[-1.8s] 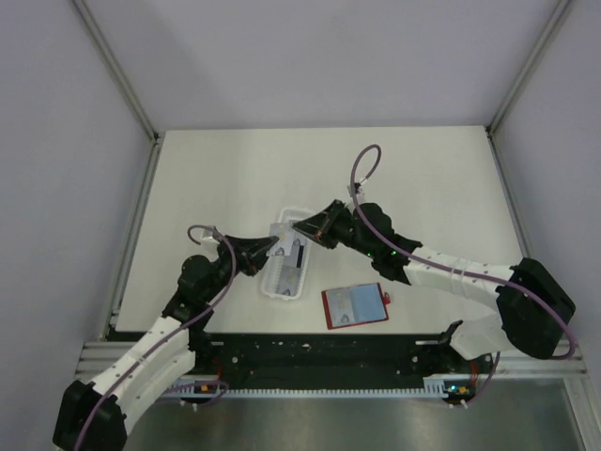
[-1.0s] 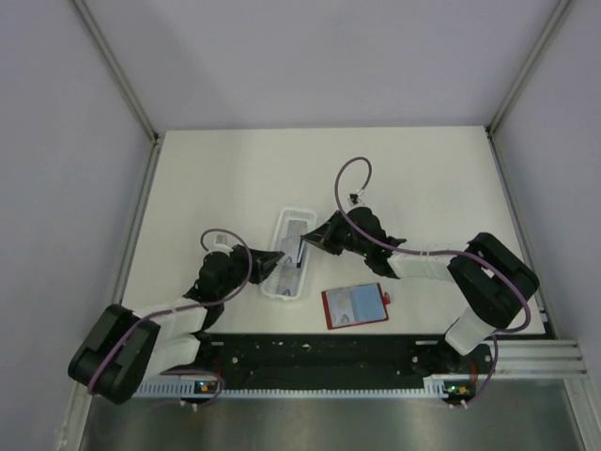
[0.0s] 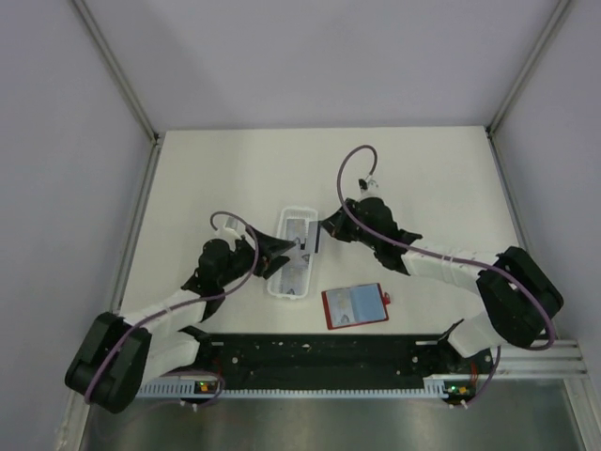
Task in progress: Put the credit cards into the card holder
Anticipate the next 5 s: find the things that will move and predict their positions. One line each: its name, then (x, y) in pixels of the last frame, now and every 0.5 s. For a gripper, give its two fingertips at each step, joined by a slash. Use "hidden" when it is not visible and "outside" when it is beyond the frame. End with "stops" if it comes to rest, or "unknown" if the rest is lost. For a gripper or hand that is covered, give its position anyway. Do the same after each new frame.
grey card with black stripe: (313, 237) (313, 226) (314, 233) (315, 240) (315, 242) (313, 239) (313, 238) (313, 238) (313, 238) (314, 239) (361, 247)
robot's left gripper: (288, 257)/(293, 243) (283, 251)/(293, 241) (285, 236)/(290, 234) (299, 241)/(304, 243) (289, 236)/(295, 238) (300, 242)/(307, 243) (311, 241)/(311, 241) (310, 237)/(310, 237) (311, 239)/(311, 239) (310, 240)/(312, 241) (302, 243)/(312, 247)
robot's right gripper: (323, 222)/(323, 222) (324, 210)/(324, 210) (322, 223)/(322, 223) (324, 224)/(324, 224) (327, 221)/(327, 221) (324, 221)/(324, 221) (321, 223)/(321, 223) (316, 240)/(316, 239) (316, 240)/(316, 239) (317, 240)/(317, 240) (364, 247)/(364, 247)

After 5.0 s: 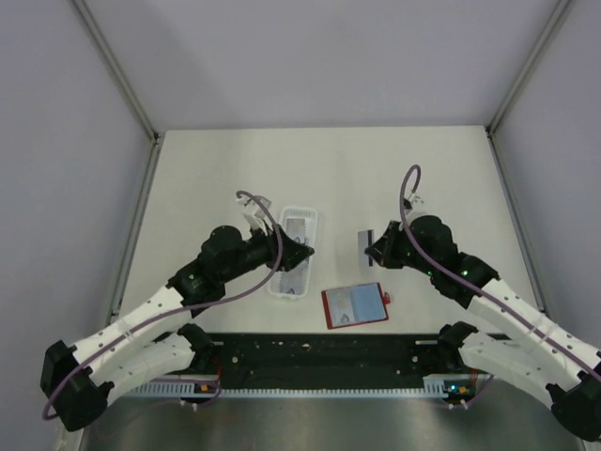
grey card with black stripe: (365, 248) (391, 273) (385, 286) (385, 294) (387, 298) (385, 300) (383, 301) (383, 289) (373, 294) (369, 297) (365, 299)
robot's left gripper: (302, 246)/(313, 249) (325, 274)/(336, 280) (346, 282)/(354, 287) (361, 296)/(366, 299) (369, 306)/(373, 308) (364, 309)/(367, 311) (349, 309)/(352, 311) (343, 309)/(346, 311) stops
robot's right gripper: (367, 250)/(367, 250) (392, 274)/(392, 274) (386, 287)/(386, 287) (384, 298)/(384, 298) (386, 301)/(386, 301) (385, 302)/(385, 302) (384, 302)/(384, 302) (386, 291)/(386, 291) (372, 295)/(372, 295) (371, 297)/(371, 297) (369, 299)/(369, 299)

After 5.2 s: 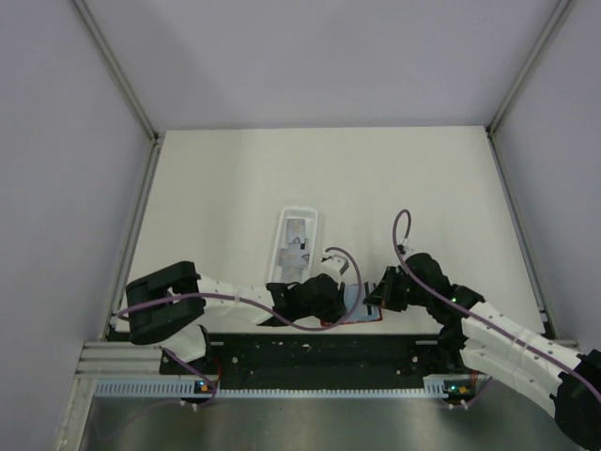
grey card with black stripe: (362, 300) (355, 299) (349, 299) (353, 295) (355, 299) (354, 302) (352, 303) (351, 303) (350, 301) stops
robot's left gripper: (342, 309)/(345, 310) (339, 291)/(343, 293) (326, 284)/(330, 285) (314, 294)/(317, 295) (302, 286)/(304, 287) (310, 300)/(310, 300) (318, 300)/(318, 300) stops
robot's right gripper: (365, 300)/(365, 300) (356, 297)/(356, 297) (350, 303)/(350, 303) (356, 292)/(356, 292) (359, 300)/(359, 300) (356, 303)/(356, 303) (355, 304)/(355, 304) (353, 304)/(353, 304) (353, 302)/(353, 302) (356, 296)/(356, 296) (354, 296)/(354, 296)

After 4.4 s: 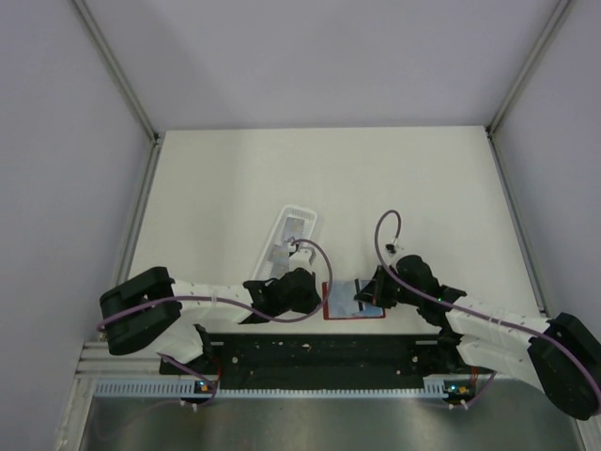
grey card with black stripe: (353, 296) (351, 296) (349, 296) (345, 297) (352, 296) (363, 297) (367, 297) (366, 297) (366, 297) (362, 299) (358, 301)
red card holder: (354, 300) (353, 299) (352, 299) (352, 299) (357, 298) (368, 298) stops
robot's left gripper: (319, 299)/(319, 299) (320, 300)/(320, 300) (320, 299)/(320, 299) (320, 299)/(320, 299) (321, 300)/(321, 300) (321, 300)/(321, 300) (321, 301)/(321, 301) (325, 300)/(325, 300) (331, 300)/(331, 300) stops
robot's right gripper: (356, 296)/(356, 296) (354, 296)/(354, 296) (351, 296)/(351, 296) (347, 298)/(347, 298) (344, 296)/(353, 299) (350, 296)/(367, 297) (362, 289)/(381, 289) (383, 289)/(383, 289) (378, 288)/(378, 288) (370, 292)/(370, 292) (365, 297)/(365, 297)

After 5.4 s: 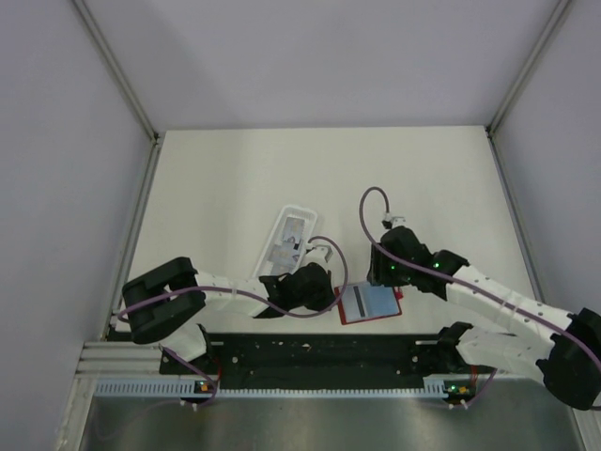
red card holder: (368, 302) (368, 302) (368, 302) (368, 301) (364, 298) (354, 302) stops
robot's left gripper: (335, 300)/(335, 300) (334, 300)/(334, 300) (334, 300)/(334, 300) (333, 301)/(333, 301) (333, 301)/(333, 301) (325, 303)/(325, 303) (305, 304)/(305, 304) (301, 298)/(301, 298) (322, 285)/(322, 285) (347, 300)/(347, 300) (346, 308)/(346, 308)
robot's right gripper: (369, 277)/(382, 277) (394, 285)/(410, 285) (401, 289)/(407, 289) (403, 290)/(403, 290) (381, 279)/(381, 279) (341, 299)/(341, 299) (325, 316)/(325, 316) (323, 303)/(330, 302) (355, 289)/(356, 289) (362, 296)/(365, 296) (362, 292)/(370, 292)

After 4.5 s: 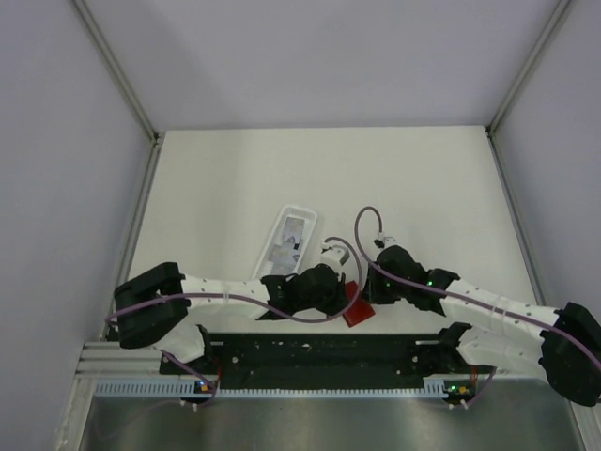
red card holder: (352, 304) (352, 304) (351, 304) (353, 300) (357, 293) (383, 270) (390, 282) (383, 286) (372, 288) (364, 292) (353, 295)
robot's left gripper: (348, 302)/(348, 302) (345, 309)/(345, 309) (342, 311)/(342, 311) (339, 314)/(339, 314) (337, 312)/(337, 312) (327, 294)/(327, 294) (317, 290)/(317, 290) (315, 290)/(315, 290) stops
robot's right gripper: (362, 295)/(366, 295) (362, 292)/(371, 292) (358, 300)/(369, 300) (348, 304)/(356, 303) (357, 295)/(359, 295) (392, 267)/(394, 267) (387, 283)/(389, 283) (383, 284)/(385, 284) (370, 287)/(377, 286) (353, 284)/(361, 283) (374, 271)/(378, 271)

